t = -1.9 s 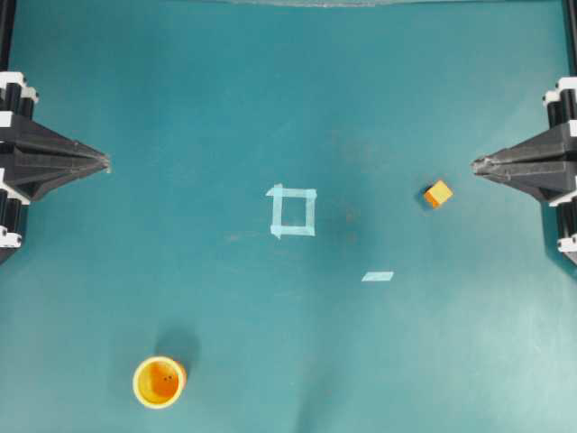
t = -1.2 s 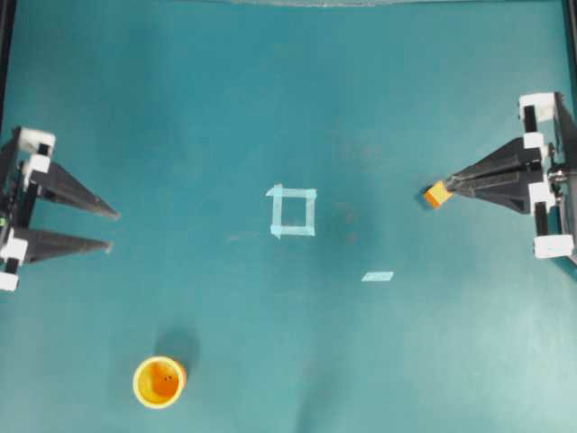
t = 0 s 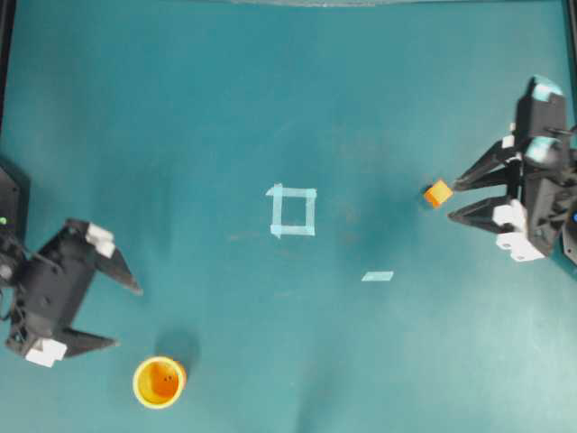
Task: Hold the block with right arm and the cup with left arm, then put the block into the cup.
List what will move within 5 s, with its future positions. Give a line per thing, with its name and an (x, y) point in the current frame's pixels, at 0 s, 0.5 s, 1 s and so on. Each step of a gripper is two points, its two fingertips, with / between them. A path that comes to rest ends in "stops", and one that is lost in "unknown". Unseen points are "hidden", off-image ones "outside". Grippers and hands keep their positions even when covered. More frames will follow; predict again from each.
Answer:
orange block: (438, 194) (438, 194) hidden (438, 194) (438, 194) (438, 194) (435, 192) (395, 191) (349, 198) (299, 214) (286, 227)
orange-yellow cup: (160, 382) (160, 382) (162, 382) (171, 384) (177, 384) (185, 388) (187, 388) (223, 341) (257, 293) (281, 253) (290, 236)
robot's left gripper: (143, 288)/(112, 349) (141, 316)/(111, 376) (161, 331)/(131, 391) (178, 338)/(149, 397) (188, 353)/(162, 412) (208, 367)/(182, 427) (211, 369)/(185, 427) (232, 357)/(211, 401) (282, 269)/(272, 316) (300, 240)/(296, 287) (307, 224)/(305, 271)
robot's right gripper: (448, 226)/(455, 175) (424, 220)/(443, 175) (423, 206)/(448, 165) (432, 205)/(459, 166) (428, 208)/(455, 169) (426, 211)/(452, 173) (421, 207)/(441, 177) (394, 206)/(409, 171) (344, 224)/(350, 181) (289, 243)/(288, 196) (279, 256)/(276, 208)

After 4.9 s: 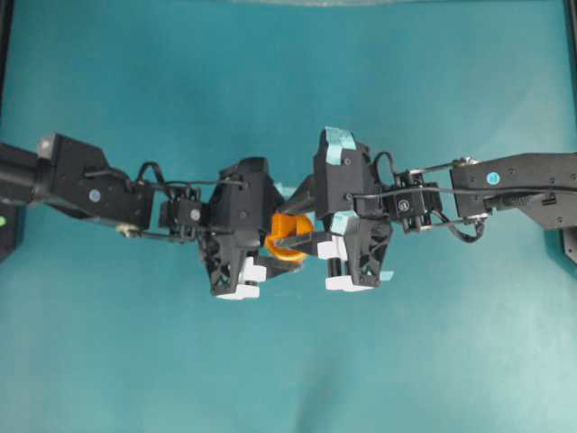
orange block: (285, 226) (291, 234) stops

